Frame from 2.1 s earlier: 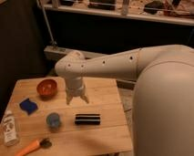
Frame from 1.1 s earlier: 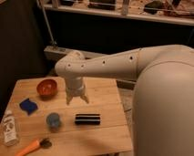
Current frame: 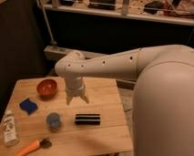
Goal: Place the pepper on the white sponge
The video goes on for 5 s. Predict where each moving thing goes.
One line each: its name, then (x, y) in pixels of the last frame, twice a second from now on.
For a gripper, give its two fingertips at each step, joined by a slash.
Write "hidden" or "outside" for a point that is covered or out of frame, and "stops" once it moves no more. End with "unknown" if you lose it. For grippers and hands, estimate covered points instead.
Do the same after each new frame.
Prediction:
robot's right gripper: (68, 102)/(87, 100) (65, 104)/(83, 98) (55, 111)/(71, 98) (46, 126)/(55, 106) (37, 144)/(39, 120) (34, 151)/(33, 128) (35, 150)/(33, 127) (35, 150)/(33, 127) (30, 149)/(26, 127) (25, 154)/(20, 133) outside/(21, 140)

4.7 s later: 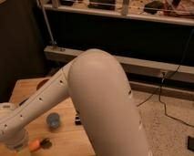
orange toy carrot with green leaves: (34, 147) (34, 147) (34, 147) (34, 147) (34, 147) (34, 147) (34, 147) (34, 148) (30, 143) (26, 136) (19, 119)
robot's right gripper: outside/(19, 137) outside/(24, 140) outside/(27, 141) outside/(24, 140) outside/(26, 140) outside/(29, 139) (35, 154)/(29, 140) (32, 151)/(30, 146) (31, 149)/(29, 144) (26, 137)/(25, 132) (22, 120)/(21, 115)

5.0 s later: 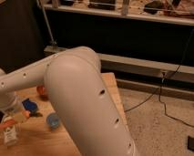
orange toy carrot with green leaves: (19, 119) (14, 102) (13, 99) (23, 102) (28, 106) (29, 108) (29, 108) (30, 107) (30, 108) (31, 107) (31, 106)
robot's right gripper: (22, 120)/(21, 115) (17, 103)/(16, 98) (15, 99)/(14, 95) (24, 103)/(23, 99) (27, 106)/(27, 102) (28, 107)/(28, 104) (29, 106)/(29, 102) (30, 109)/(30, 100) (30, 112)/(30, 96) (31, 113)/(30, 96) (30, 109)/(29, 91)

